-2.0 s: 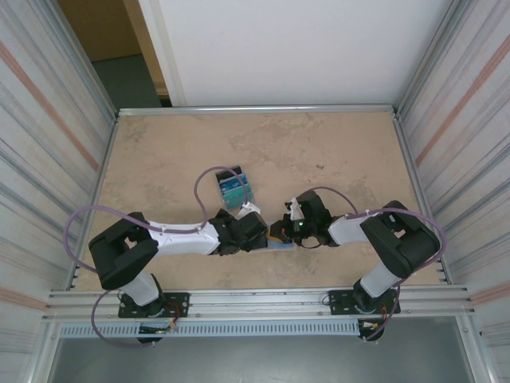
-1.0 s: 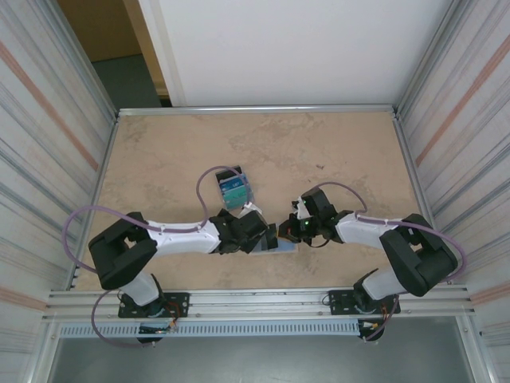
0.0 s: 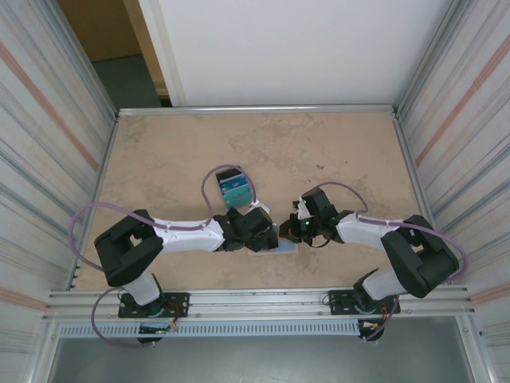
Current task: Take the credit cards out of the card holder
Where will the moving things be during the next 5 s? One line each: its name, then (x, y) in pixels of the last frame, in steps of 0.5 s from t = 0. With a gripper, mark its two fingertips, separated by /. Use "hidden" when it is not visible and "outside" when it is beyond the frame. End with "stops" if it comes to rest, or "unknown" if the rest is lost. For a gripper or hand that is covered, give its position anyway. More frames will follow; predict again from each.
black credit card: (269, 237) (272, 234) (274, 235) (275, 237) (277, 231) (280, 223) (279, 221) (272, 228) (267, 231) (254, 219) (237, 203)
robot's left gripper: (238, 217)/(261, 234) (237, 217)/(260, 233) (237, 217)/(260, 234) (236, 218)/(259, 234) (230, 212)/(255, 227) (214, 198)/(242, 209) (232, 196)/(251, 219) (259, 209)/(264, 231) (265, 229)/(265, 229) (255, 217)/(255, 218) (228, 202)/(229, 203)
robot's right gripper: (278, 234)/(278, 234) (279, 230)/(279, 230) (273, 231)/(275, 232) (276, 234)/(277, 234) (282, 227)/(282, 227) (289, 214)/(290, 214) (282, 219)/(282, 219) (271, 227)/(271, 227) (269, 230)/(269, 230) (266, 226)/(276, 210) (258, 205)/(268, 198)

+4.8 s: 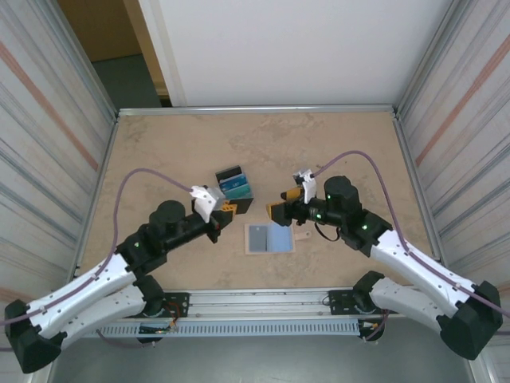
black credit card: (240, 205) (234, 201) (236, 205) (240, 212) (246, 219) (245, 221) (241, 215) (233, 184) (229, 170) stops
robot's left gripper: (235, 206)/(236, 206) (228, 201)/(229, 202) (231, 201)/(231, 201) (217, 188)/(232, 204) (235, 199)/(245, 219) (238, 206)/(243, 219) (242, 212)/(242, 212) (234, 186)/(235, 187) (229, 167)/(229, 167) stops
robot's right gripper: (267, 206)/(281, 195) (242, 211)/(249, 202) (240, 205)/(240, 205) (244, 216)/(245, 216) (246, 225)/(246, 224) (247, 226)/(247, 226) (248, 224)/(252, 218) (256, 209)/(272, 195) (272, 197)/(298, 190) (278, 194)/(306, 190) (280, 194)/(309, 190)

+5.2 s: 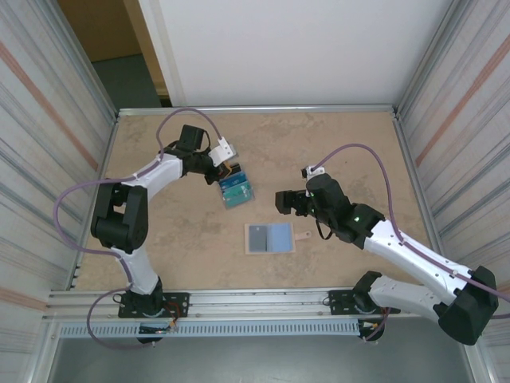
robot's left gripper: (230, 169)/(230, 170) (228, 163)/(230, 167) (214, 152)/(227, 167) (202, 180)/(227, 194) (180, 194)/(209, 198) (179, 197)/(208, 200) (180, 197)/(209, 201) (179, 198)/(208, 202) (182, 198)/(211, 202) (191, 196)/(219, 204) (207, 201)/(234, 214)
robot's right gripper: (281, 194)/(309, 190) (280, 194)/(309, 190) (277, 205)/(302, 202) (268, 223)/(284, 220) (251, 235)/(262, 231) (249, 244)/(261, 239) (248, 245)/(260, 240) (252, 243)/(260, 240) (261, 238)/(266, 237) (276, 235)/(284, 233) (286, 236)/(294, 235)

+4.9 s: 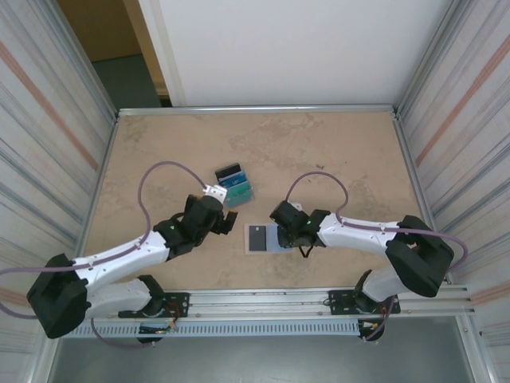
robot's left gripper: (202, 199)/(230, 210) (216, 206)/(241, 221) (221, 212)/(245, 227) (223, 217)/(247, 231) (223, 218)/(247, 232) (223, 221)/(247, 234) (222, 221)/(247, 234) (223, 221)/(247, 234) (223, 221)/(247, 234) (224, 220)/(248, 234) (230, 219)/(254, 234)
robot's right gripper: (284, 237)/(292, 236) (291, 228)/(299, 228) (289, 219)/(298, 220) (275, 229)/(280, 229) (265, 238)/(268, 239) stops

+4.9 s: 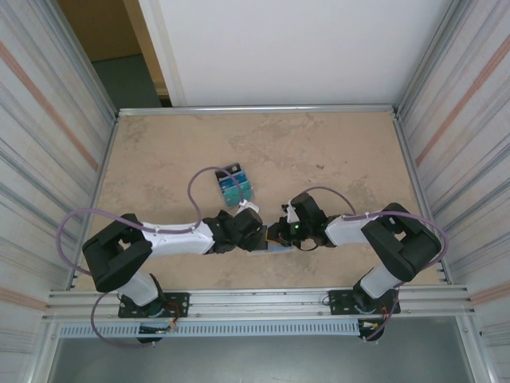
black credit card: (259, 238) (260, 238) (260, 238) (264, 237) (268, 237) (269, 237) (270, 236) (271, 235) (271, 234) (277, 232) (285, 224)
robot's left gripper: (230, 219)/(254, 233) (230, 219)/(254, 234) (230, 219)/(254, 234) (230, 219)/(254, 234) (229, 220)/(253, 234) (238, 216)/(262, 231) (238, 218)/(261, 233) (238, 219)/(261, 235) (239, 219)/(262, 235) (239, 219)/(262, 234) (234, 205)/(260, 218)
robot's right gripper: (265, 237)/(267, 238) (266, 237)/(268, 238) (267, 237)/(268, 237) (271, 235)/(271, 235) (277, 237)/(277, 237) (277, 237)/(277, 237) (279, 235)/(279, 235) (279, 232)/(279, 232) (274, 232)/(277, 233) (278, 232)/(278, 232) (290, 223)/(291, 223)

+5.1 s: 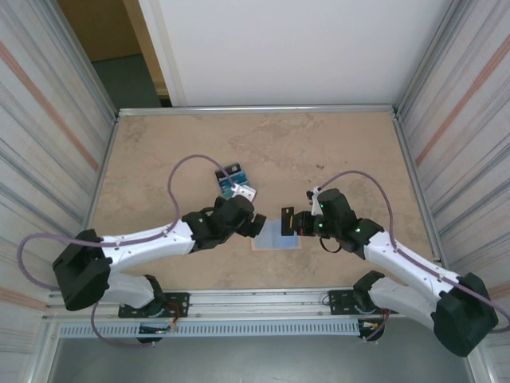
black credit card: (288, 221) (279, 218) (271, 223) (266, 221) (263, 211) (260, 202) (259, 203) (258, 206) (257, 209) (250, 199) (241, 182)
robot's left gripper: (232, 203)/(259, 216) (237, 191)/(256, 210) (261, 202)/(263, 220) (264, 221)/(264, 221) (252, 211)/(253, 212) (252, 199)/(252, 200) (253, 196)/(254, 196) (242, 191)/(250, 201) (242, 185)/(250, 202) (257, 201)/(257, 208) (244, 183)/(244, 184)
robot's right gripper: (291, 221)/(291, 221) (284, 217)/(284, 217) (273, 220)/(273, 220) (268, 223)/(273, 218) (276, 210)/(294, 196) (265, 207)/(274, 196) (261, 204)/(261, 204) (262, 207)/(262, 207) (260, 212)/(260, 212) (258, 216)/(258, 215) (256, 217)/(268, 199)

